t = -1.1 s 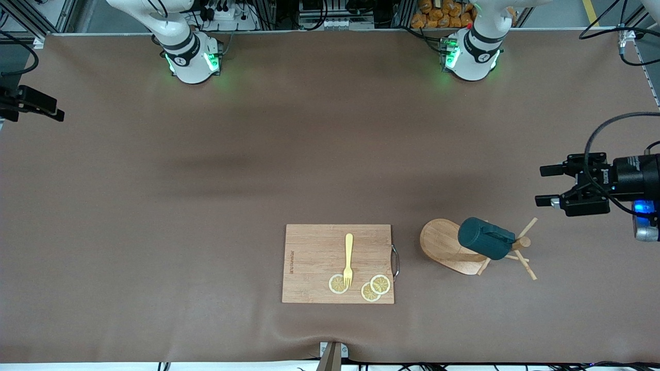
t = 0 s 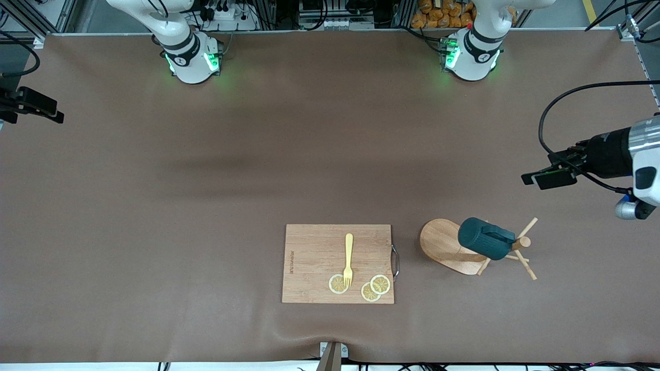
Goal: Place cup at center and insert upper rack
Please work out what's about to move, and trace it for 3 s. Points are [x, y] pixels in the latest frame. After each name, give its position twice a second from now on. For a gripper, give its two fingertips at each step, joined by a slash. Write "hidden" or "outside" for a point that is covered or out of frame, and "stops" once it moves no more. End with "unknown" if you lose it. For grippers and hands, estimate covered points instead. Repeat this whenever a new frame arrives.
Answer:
robot's left gripper: [525, 180]/[548, 160] [517, 171]/[549, 153] [530, 155]/[567, 143] [539, 143]/[581, 133] [549, 136]/[591, 128] [546, 138]/[587, 131] [546, 131]/[589, 124]

